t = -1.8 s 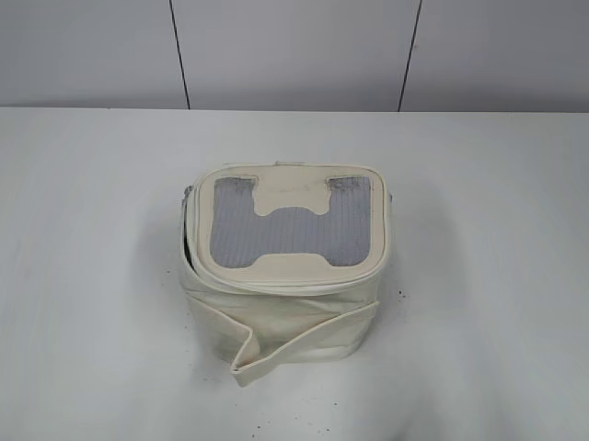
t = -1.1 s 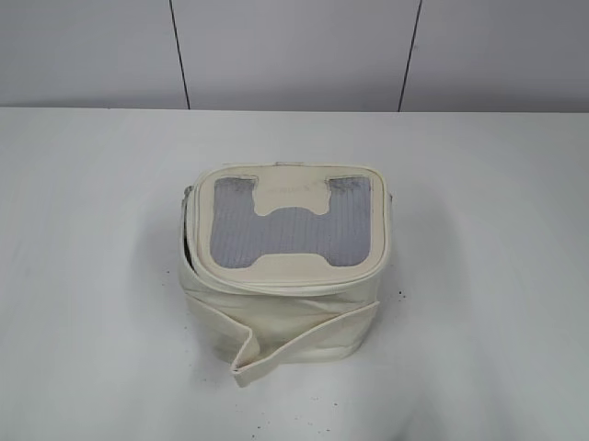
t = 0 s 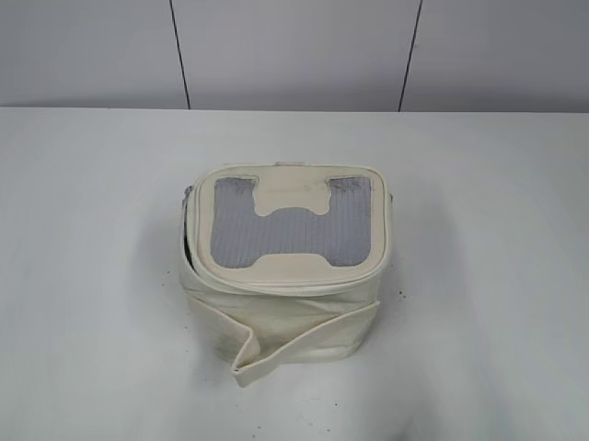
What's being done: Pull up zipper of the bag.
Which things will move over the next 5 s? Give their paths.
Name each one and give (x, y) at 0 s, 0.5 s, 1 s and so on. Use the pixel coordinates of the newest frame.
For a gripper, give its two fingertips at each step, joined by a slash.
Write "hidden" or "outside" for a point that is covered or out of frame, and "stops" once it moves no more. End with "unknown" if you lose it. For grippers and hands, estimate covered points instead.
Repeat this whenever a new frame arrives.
robot's left gripper: outside outside (14, 203)/(36, 206) (90, 204)/(109, 204) (127, 204)/(145, 204) (132, 200)/(151, 199) (123, 198)/(145, 207) (131, 200)/(147, 223) (134, 200)/(147, 228) (159, 181)/(168, 215) (171, 182)/(177, 217)
robot's right gripper: outside outside (464, 127)/(490, 94) (291, 108)/(310, 86) (253, 145)/(271, 126) (237, 179)/(252, 161) (240, 183)/(248, 175) (246, 182)/(247, 180) stops

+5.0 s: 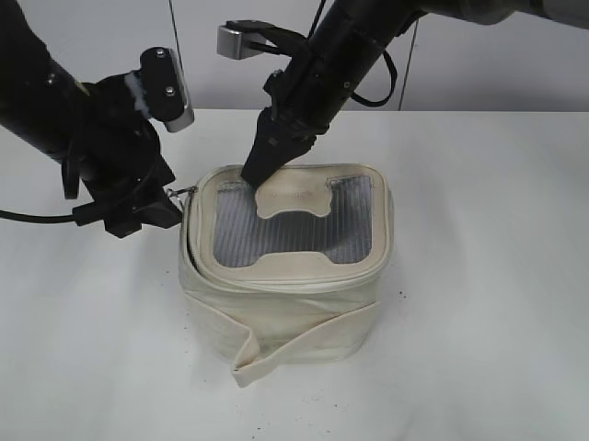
metal ring zipper pull: (180, 198) (174, 206) (157, 220) (150, 223) (168, 200) (175, 193) (175, 194) (174, 196) (173, 200) (170, 216) (170, 260)
robot's left gripper: (171, 182)/(177, 217) (178, 209)/(178, 210) (161, 224)/(161, 224) (150, 227)/(151, 227) (150, 243)/(154, 254) (141, 186)/(151, 217) (149, 173)/(161, 209) (163, 179)/(176, 213) (175, 201)/(175, 202) (159, 223)/(159, 223) (145, 272)/(145, 272)
robot's right gripper: (246, 182)/(247, 181) (246, 182)/(247, 181) (240, 183)/(242, 182) (234, 178)/(236, 176) (246, 172)/(248, 171) (249, 172)/(251, 171) (249, 172)/(251, 171) (250, 172)/(251, 171) (250, 172)/(251, 171) (252, 173)/(253, 172) (259, 169)/(261, 168)

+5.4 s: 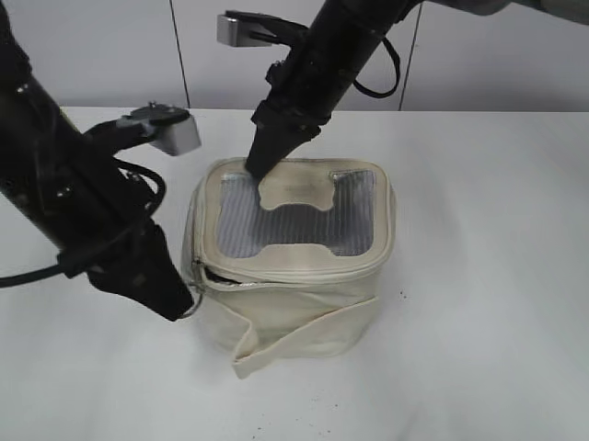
cream fabric bag with mesh lid: (288, 258) (301, 255) stops
metal ring zipper pull: (191, 295) (296, 299) (282, 300) (328, 300) (327, 302) (316, 303) (320, 302) (321, 302) stops
robot's left gripper: (178, 309)/(178, 309) (297, 327)/(297, 327) (276, 334)/(276, 334) (362, 328)/(362, 328) (309, 328)/(309, 328) (248, 273)/(274, 302) (205, 116)/(236, 131) (273, 98)/(299, 108) (337, 139)/(358, 147) (346, 169)/(359, 174) (351, 177)/(353, 178)
robot's right gripper: (258, 169)/(260, 168) (259, 169)/(261, 168) (263, 169)/(264, 168) (263, 169)/(265, 168) (264, 168)/(265, 168) (264, 170)/(290, 159) (328, 106)/(360, 97) (409, 120)/(442, 117) (470, 205)/(504, 206) (455, 222)/(489, 225) (420, 226)/(445, 221)

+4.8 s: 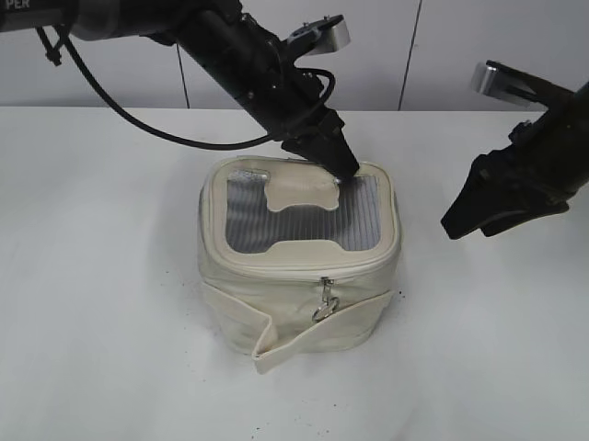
metal ring zipper pull: (326, 302) (323, 307) (323, 308) (323, 308) (323, 309) (323, 311) (317, 312) (304, 316) (301, 319) (304, 320) (306, 321)
metal ring zipper pull: hidden hidden hidden hidden (412, 222) (426, 244) (366, 290) hidden hidden hidden (314, 322)
robot's left gripper: (351, 175)/(353, 176) (350, 179)/(352, 179) (350, 179)/(352, 180) (350, 179)/(352, 180) (350, 180)/(352, 180) (351, 179)/(353, 180) (352, 179)/(354, 180) (352, 185)/(354, 186) (349, 183)/(354, 185) (268, 122)/(286, 132) (140, 5)/(168, 18)
robot's right gripper: (446, 230)/(477, 229) (415, 227)/(437, 218) (381, 232)/(399, 223) (384, 239)/(384, 239) (420, 244)/(421, 244) (449, 266)/(449, 266) (387, 350)/(387, 350) (262, 352)/(263, 352) (271, 305)/(324, 285) (395, 234)/(453, 227) (552, 241)/outside

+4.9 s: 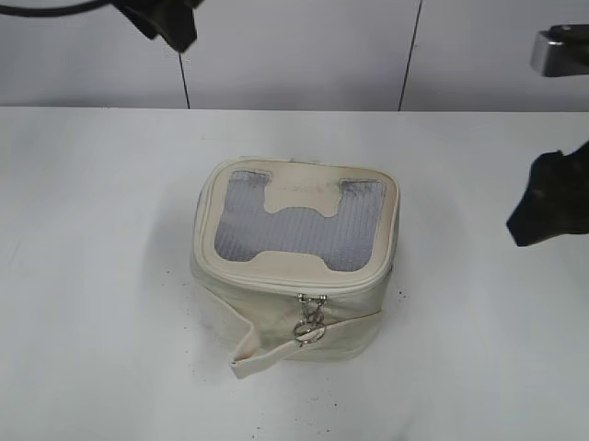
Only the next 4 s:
robot's left gripper: (160, 21)/(186, 35) (4, 126)/(33, 143) outside outside stops
robot's right gripper: (525, 237)/(583, 222) outside outside stops

